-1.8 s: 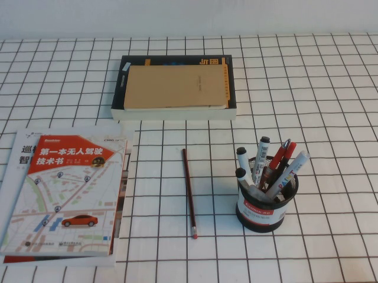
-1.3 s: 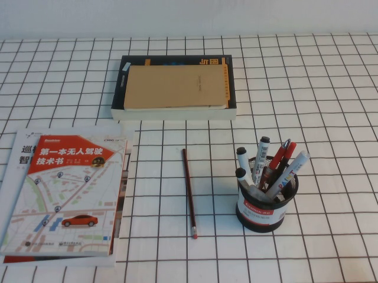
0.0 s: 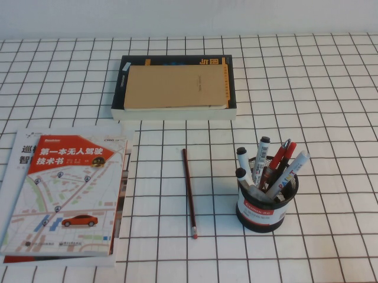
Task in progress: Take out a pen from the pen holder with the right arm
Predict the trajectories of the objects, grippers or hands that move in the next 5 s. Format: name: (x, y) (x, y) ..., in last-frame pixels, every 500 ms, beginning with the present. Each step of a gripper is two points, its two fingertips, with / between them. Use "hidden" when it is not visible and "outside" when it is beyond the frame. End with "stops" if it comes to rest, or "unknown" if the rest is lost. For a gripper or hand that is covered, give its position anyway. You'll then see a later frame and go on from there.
black robot gripper: outside outside outside (323, 171)/(334, 164) (312, 164)/(338, 160) (304, 160)/(329, 157) (296, 160)/(320, 158) (289, 161)/(313, 159) (288, 159)/(312, 157) (288, 156)/(310, 157) (288, 153)/(307, 156)

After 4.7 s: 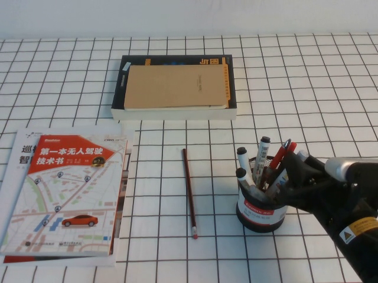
white paint marker: (283, 179) (282, 177) (271, 159) (260, 140) (195, 183) (181, 192) (180, 193) stops
black mesh pen holder: (266, 197) (267, 197) (266, 201) (266, 205) stops
black robot gripper: (288, 155)/(309, 157) (288, 152)/(306, 154) (272, 121)/(296, 118) (257, 90)/(285, 81) (182, 138)/(200, 134) (168, 153)/(182, 151) (170, 159)/(182, 157) (170, 151)/(184, 150) (167, 123)/(186, 121) (262, 107)/(277, 108) (371, 206)/(374, 200)

